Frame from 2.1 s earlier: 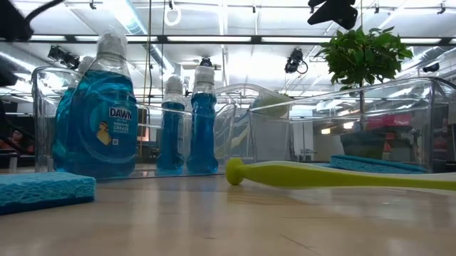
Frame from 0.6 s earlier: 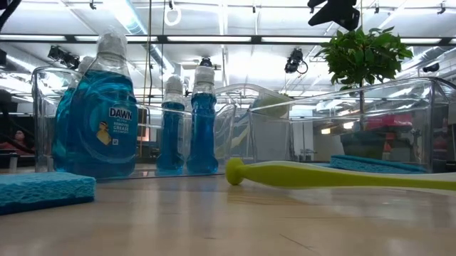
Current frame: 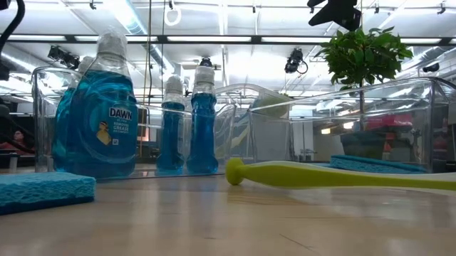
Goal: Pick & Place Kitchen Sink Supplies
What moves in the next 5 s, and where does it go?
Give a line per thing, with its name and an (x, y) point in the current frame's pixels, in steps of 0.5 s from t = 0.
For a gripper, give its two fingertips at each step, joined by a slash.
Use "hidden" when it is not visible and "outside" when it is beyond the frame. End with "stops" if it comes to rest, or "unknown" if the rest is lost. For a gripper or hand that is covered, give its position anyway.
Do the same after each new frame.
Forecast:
blue sponge: hidden hidden hidden hidden hidden (182, 6) (204, 16) (231, 27) (252, 37) stops
robot's left gripper: outside outside outside outside outside (153, 7)/(153, 6) (213, 23)/(213, 23) (235, 28)/(235, 28) (235, 30)/(235, 30) stops
robot's right gripper: (308, 7)/(310, 24) (308, 7)/(310, 24) (307, 5)/(308, 22) (308, 5)/(308, 22) outside/(302, 15) outside/(293, 1) (282, 1)/(286, 21) (257, 25)/(266, 43) (245, 40)/(254, 56) (247, 44)/(252, 52) (250, 48)/(250, 48)

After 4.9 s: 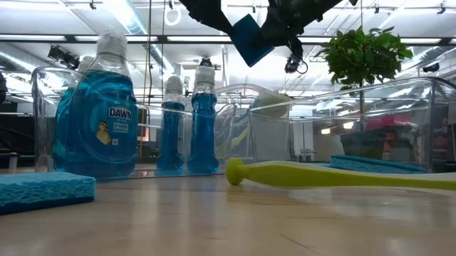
blue sponge: (252, 41) (257, 39) (292, 39) (318, 43) (316, 66) (318, 101) (321, 138) (320, 147) stops
robot's left gripper: (234, 31)/(235, 32) (229, 13)/(233, 14) (209, 24)/(210, 20) (192, 45)/(192, 40) (180, 37)/(178, 30) (140, 44)/(134, 36) (123, 31)/(119, 21) (127, 14)/outside outside outside outside
robot's right gripper: (250, 47)/(250, 48) (253, 44)/(253, 45) (292, 39)/(292, 39) (326, 46)/(326, 47) (322, 68)/(322, 69) (322, 84)/(322, 85) (320, 82)/(325, 89) (324, 70)/(335, 90) (326, 71)/(334, 89) (330, 73)/(335, 90) (334, 73)/(332, 90)

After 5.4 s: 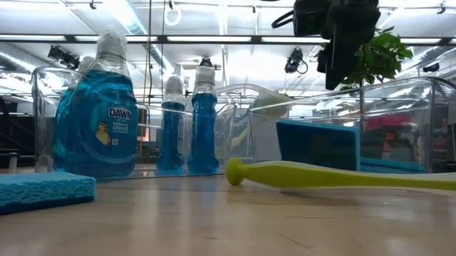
clear bin of blue dish soap bottles: (131, 131) (131, 131) (130, 131) (126, 130) (121, 129) stops
robot's right gripper: (336, 73)/(330, 90) (335, 74)/(329, 90) (331, 78)/(326, 92) (331, 78)/(326, 92) (330, 77)/(325, 92) (323, 81)/(320, 94) (321, 82)/(318, 94) (320, 82)/(317, 94) stops

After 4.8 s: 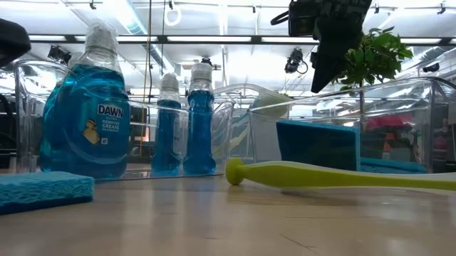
blue sponge: (37, 192) (37, 192) (36, 191) (36, 181) (96, 79) (162, 17) (223, 18) (252, 12) (256, 11) (260, 6) (270, 9)
robot's left gripper: outside outside outside outside outside (125, 13)/(124, 13) (196, 24)/(196, 24) (231, 17)/(231, 17) (233, 12)/(233, 12) (235, 12)/(235, 12) (246, 12)/(246, 12)
robot's right gripper: (317, 81)/(315, 93) (317, 81)/(315, 93) (317, 81)/(315, 93) (317, 81)/(315, 93) (321, 77)/(318, 91) (303, 24)/(299, 46) outside/(271, 3) outside/(270, 14) outside/(274, 18) outside/(274, 22) outside/(277, 20)

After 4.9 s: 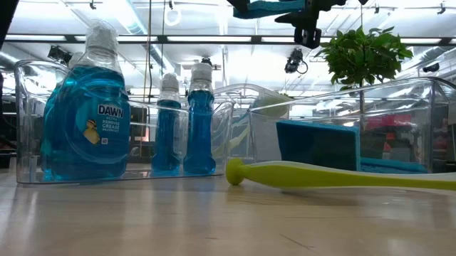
blue sponge: (269, 8) (274, 15) (287, 33) (310, 63) (310, 77) (290, 134) stops
robot's left gripper: (246, 12)/(246, 12) (249, 10)/(244, 14) outside/(219, 1) (191, 5)/(187, 4) (182, 12)/(177, 11) (182, 12)/(177, 11) (182, 8)/(177, 5) outside outside outside (308, 59)/(295, 54)
robot's right gripper: outside/(276, 21) (277, 8)/(277, 12) (291, 35)/(291, 36) (313, 57)/(313, 59) (319, 48)/(318, 58) (333, 35)/(329, 56) (356, 21)/(344, 46) (354, 28)/(342, 49) (357, 22)/(344, 44) outside/(363, 11) outside/(364, 12)

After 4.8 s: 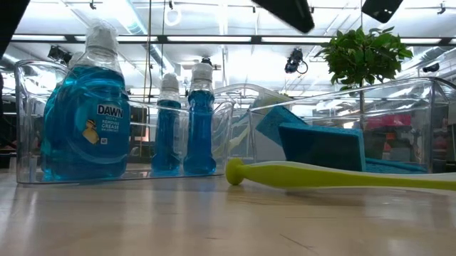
lime green dish brush: (349, 177) (349, 177) (349, 177) (349, 177) (349, 177) (349, 177) (349, 179) (353, 144) (343, 80) (308, 55) (272, 31)
robot's left gripper: (306, 28)/(294, 21) (313, 90)/(299, 87) (310, 113)/(295, 112) (311, 112)/(294, 110) (304, 137)/(287, 139) (288, 168)/(271, 174) (269, 187)/(252, 193) (265, 182)/(253, 186) (267, 76)/(254, 75) (218, 47)/(209, 46) (217, 37)/(213, 36)

